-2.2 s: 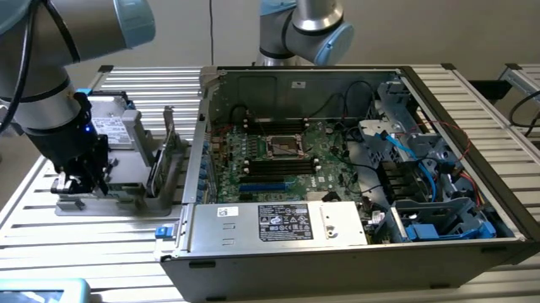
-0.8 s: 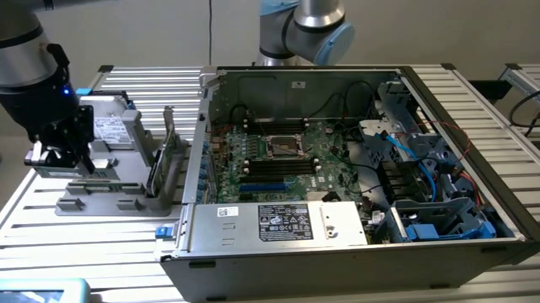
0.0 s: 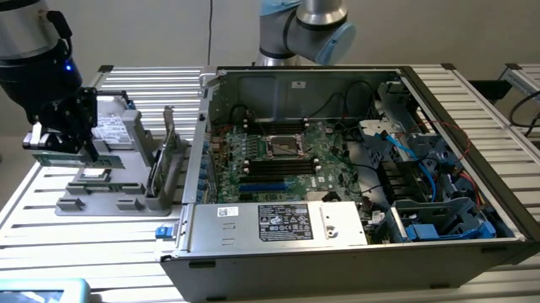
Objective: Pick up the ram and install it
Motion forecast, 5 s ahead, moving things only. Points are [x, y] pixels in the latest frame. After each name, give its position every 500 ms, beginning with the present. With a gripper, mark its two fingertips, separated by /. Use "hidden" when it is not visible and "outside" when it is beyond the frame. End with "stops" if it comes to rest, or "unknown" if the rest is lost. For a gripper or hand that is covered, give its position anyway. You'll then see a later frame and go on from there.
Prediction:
green RAM stick: [78, 161] [81, 152] [85, 143] [90, 134] [102, 126] [117, 122] [136, 121] [154, 120] [171, 120] [189, 119] [207, 119]
gripper: [91, 158]/[90, 159] [94, 150]/[94, 151] [99, 140]/[99, 142] [106, 130]/[105, 131] [119, 122]/[118, 123] [136, 118]/[135, 120] [154, 118]/[153, 119] [172, 118]/[171, 119] [189, 117]/[189, 118] [207, 117]/[207, 118] [225, 117]/[224, 118]

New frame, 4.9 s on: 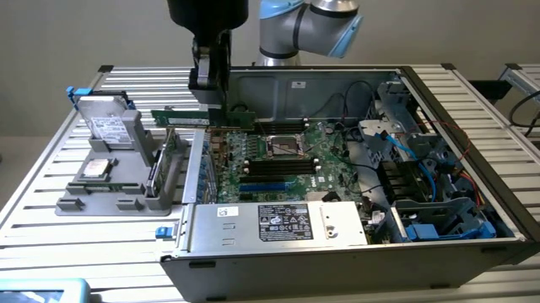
green RAM stick: [203, 119] [220, 120] [238, 120] [253, 119] [265, 117] [267, 114] [269, 111] [271, 109] [274, 106] [275, 103] [277, 100]
gripper: [221, 117]/[221, 118] [238, 117]/[238, 118] [256, 117]/[255, 118] [271, 117]/[271, 118] [282, 115]/[282, 116] [284, 114]/[284, 115] [284, 110]/[284, 111] [284, 106]/[285, 107] [287, 103]/[288, 104] [289, 99]/[289, 100] [289, 97]/[289, 98]

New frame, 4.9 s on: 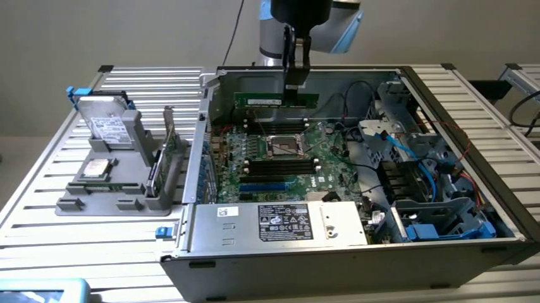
green RAM stick: [277, 100] [276, 99] [276, 98] [277, 99] [277, 100] [279, 102] [280, 106] [281, 108] [281, 109] stops
gripper: [289, 98]/[289, 98] [288, 95]/[288, 96] [288, 94]/[288, 95] [288, 94]/[288, 95] [289, 96]/[289, 97] [292, 99]/[292, 100] [292, 103]/[292, 104] [292, 106]/[292, 107] stops

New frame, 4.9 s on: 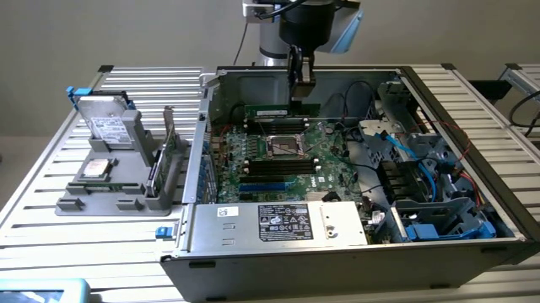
green RAM stick: [283, 111] [283, 114] [284, 116] [283, 120] [283, 122] [283, 122] [283, 125] [284, 128] [284, 131] [284, 133] [284, 136]
gripper: [294, 108]/[294, 109] [294, 110]/[294, 111] [294, 114]/[295, 115] [294, 118]/[294, 119] [294, 119]/[294, 120] [294, 120]/[294, 120] [294, 122]/[294, 122] [294, 126]/[295, 126] [294, 129]/[295, 130] [294, 132]/[294, 133] [294, 135]/[294, 136]

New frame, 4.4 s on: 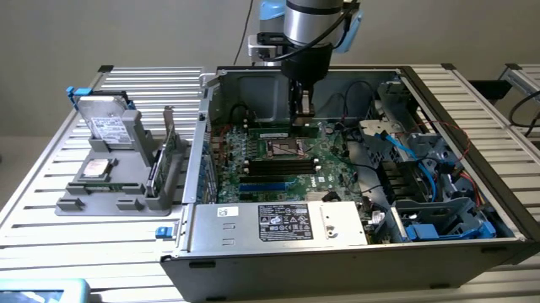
green RAM stick: [284, 133] [284, 135] [284, 138] [284, 140] [284, 143] [284, 145] [284, 146] [284, 149] [284, 151] stops
gripper: [294, 132]/[294, 132] [294, 134]/[294, 135] [294, 137]/[294, 138] [294, 138]/[294, 139] [294, 140]/[294, 141] [294, 143]/[294, 143] [294, 145]/[294, 146] [294, 147]/[294, 148] [294, 149]/[294, 150] stops

